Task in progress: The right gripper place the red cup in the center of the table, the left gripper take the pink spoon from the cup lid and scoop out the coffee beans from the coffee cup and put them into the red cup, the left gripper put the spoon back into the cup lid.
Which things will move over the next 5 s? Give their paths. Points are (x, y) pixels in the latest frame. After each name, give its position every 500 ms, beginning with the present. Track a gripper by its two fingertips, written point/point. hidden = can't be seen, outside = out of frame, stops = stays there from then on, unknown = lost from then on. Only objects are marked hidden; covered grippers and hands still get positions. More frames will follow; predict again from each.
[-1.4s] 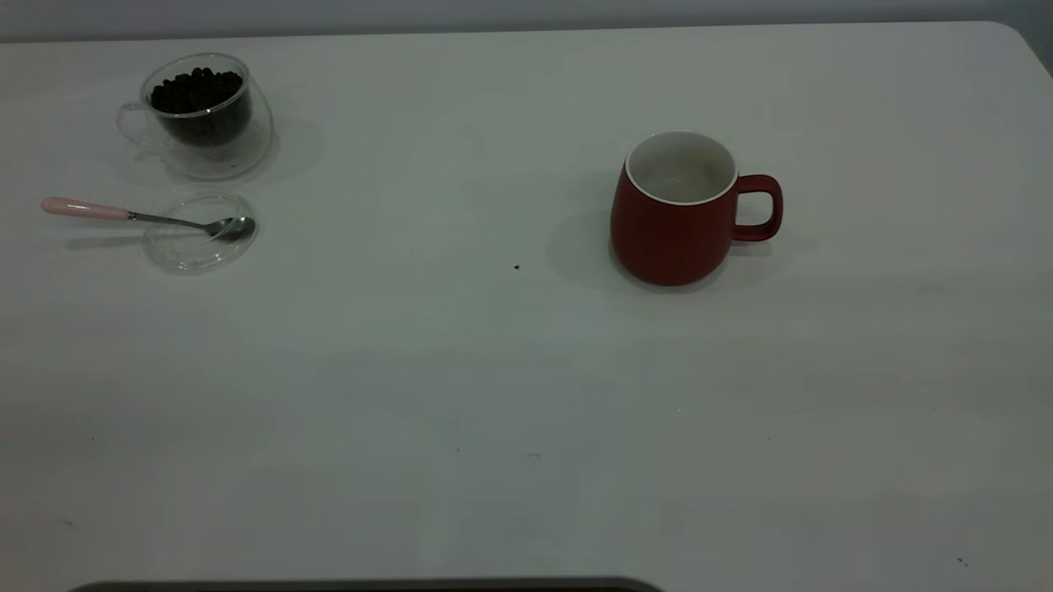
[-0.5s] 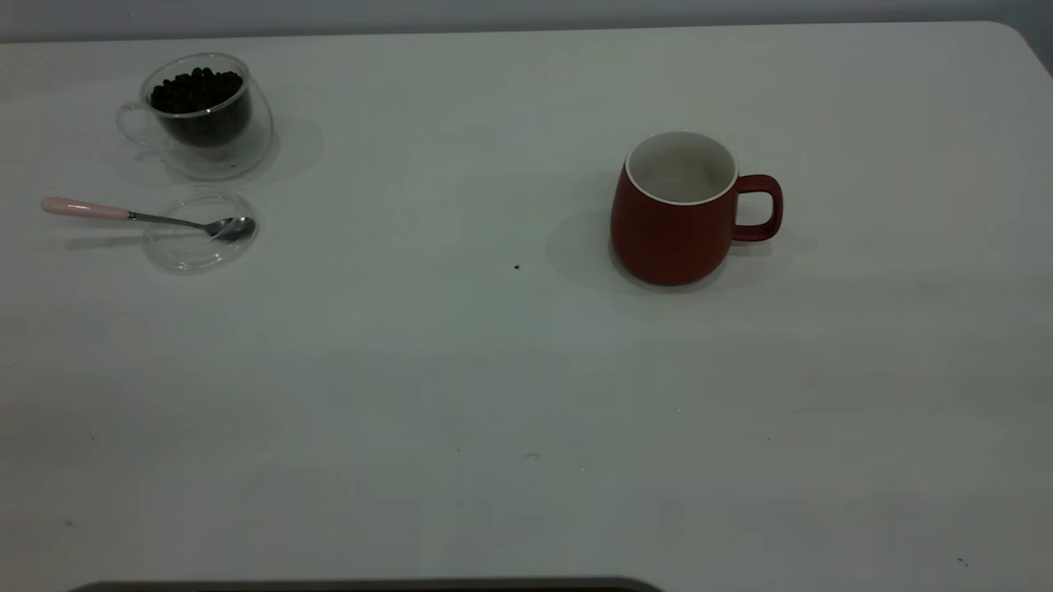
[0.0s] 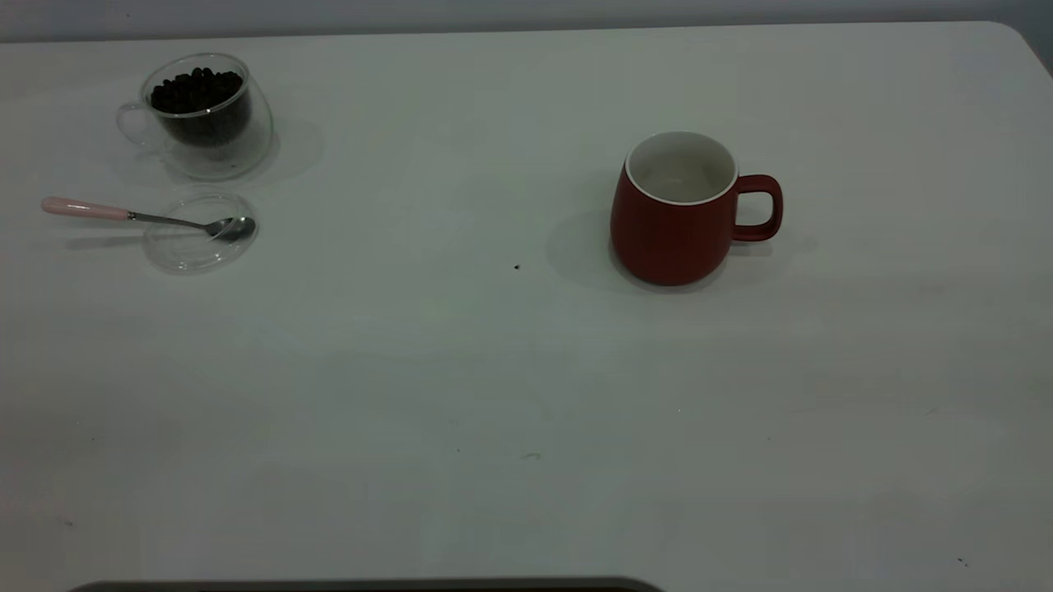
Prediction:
red cup: (684, 209) (684, 209) (684, 209) (684, 209) (684, 209) (684, 209) (610, 207) (508, 210) stops
robot's right gripper: outside outside outside outside (888, 252)/(903, 213) (773, 235)/(781, 183) (662, 234)/(673, 178) (540, 223)/(562, 164) (684, 56)/outside outside outside

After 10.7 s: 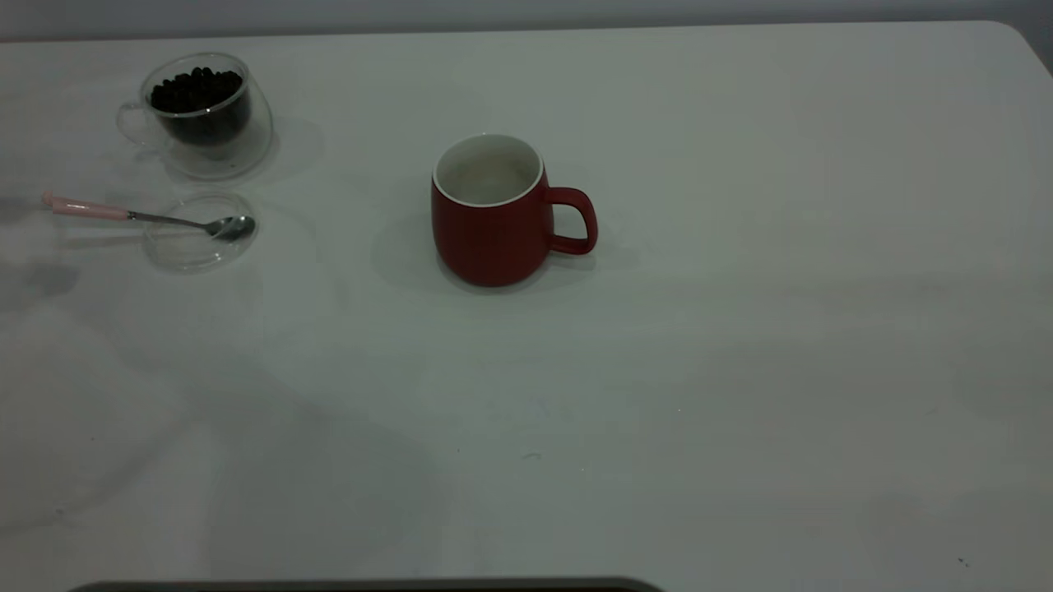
pink-handled spoon: (148, 217) (148, 217) (148, 217) (150, 216) (151, 216) (146, 204) (114, 176) (88, 110) (74, 46) (80, 35) (95, 56)
robot's left gripper: outside outside/(19, 176) (44, 222)/(69, 193) (79, 219)/(96, 187) (82, 214)/(97, 182) (89, 199)/(94, 188) (49, 157)/(53, 151) (2, 85)/(7, 78) outside outside (35, 42)/(40, 35)

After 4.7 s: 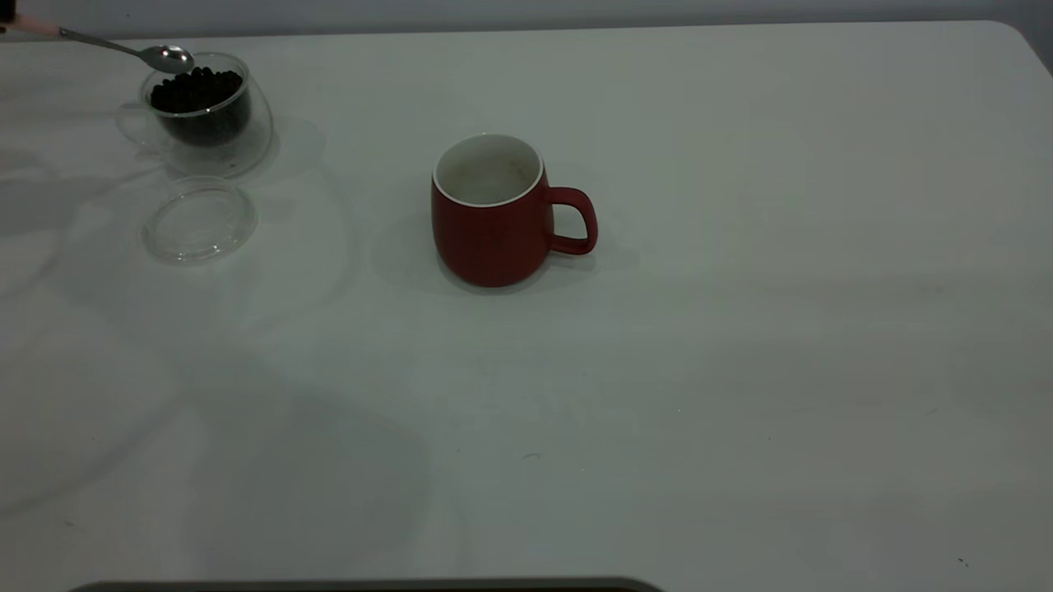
pink-handled spoon: (84, 39) (102, 66) (111, 83) (93, 70) (77, 56) (69, 34) (77, 29) (108, 31) (218, 45) (328, 60) (377, 94)
small portion of coffee beans: (196, 92) (196, 92) (193, 88) (182, 73) (172, 55) (164, 30) (172, 25) (203, 29) (313, 50) (424, 71) (470, 116)
robot's left gripper: (3, 13)/(8, 5) (50, 66)/(54, 59) (35, 75)/(37, 65) (5, 76)/(7, 66) outside outside outside (29, 30)/(28, 16) (158, 33)/(159, 20) (277, 47)/(280, 35) (324, 74)/(327, 62)

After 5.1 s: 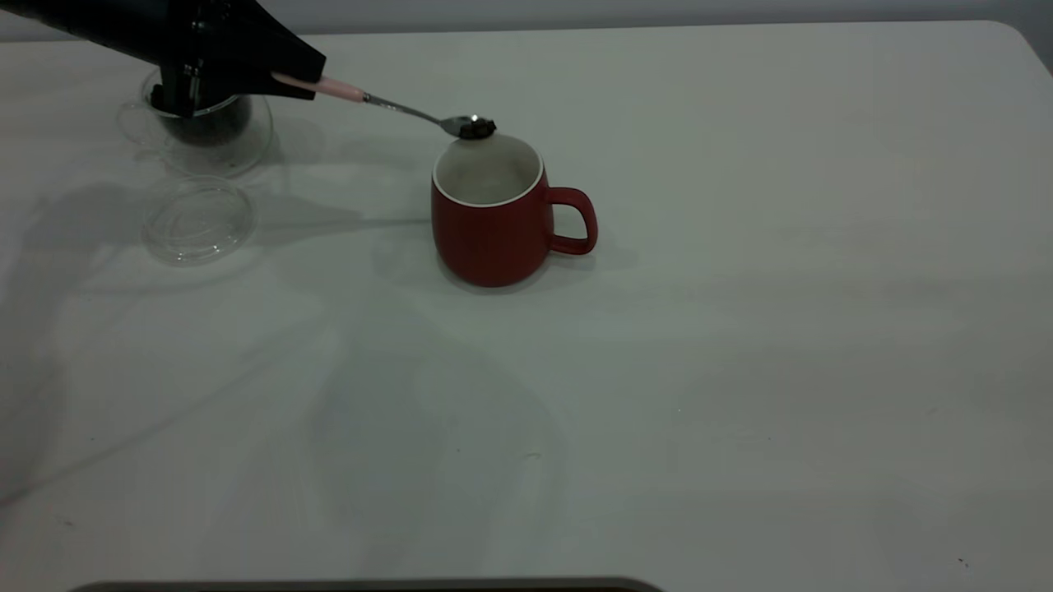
pink-handled spoon: (385, 104) (401, 122) (421, 126) (377, 91) (213, 86) (30, 125) (20, 187) (86, 215) (140, 223) (154, 221) (156, 224)
small portion of coffee beans: (477, 128) (490, 151) hidden hidden hidden hidden hidden hidden hidden hidden hidden
robot's left gripper: (324, 84)/(328, 73) (339, 96)/(342, 87) (360, 94)/(360, 93) (346, 69)/(347, 66) (124, 1)/outside outside outside (15, 238)/(18, 226) (71, 231)/(74, 220) (90, 230)/(93, 220) (83, 247)/(96, 212)

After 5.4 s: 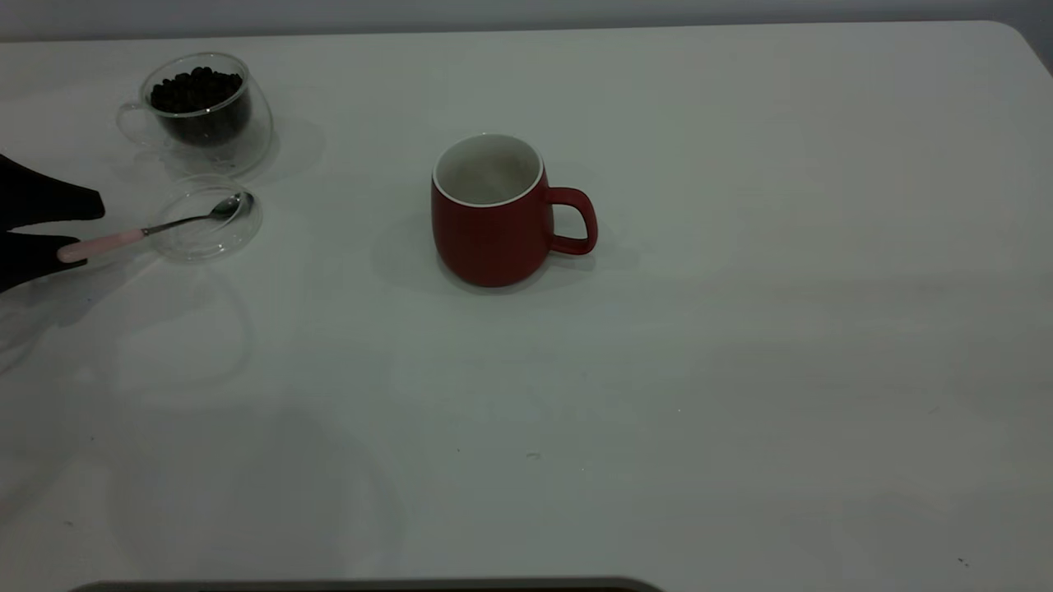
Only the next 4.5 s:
robot's left gripper: (81, 255)/(98, 208) (17, 225)/(39, 178) outside/(3, 76) (9, 25)/outside outside outside outside outside outside outside

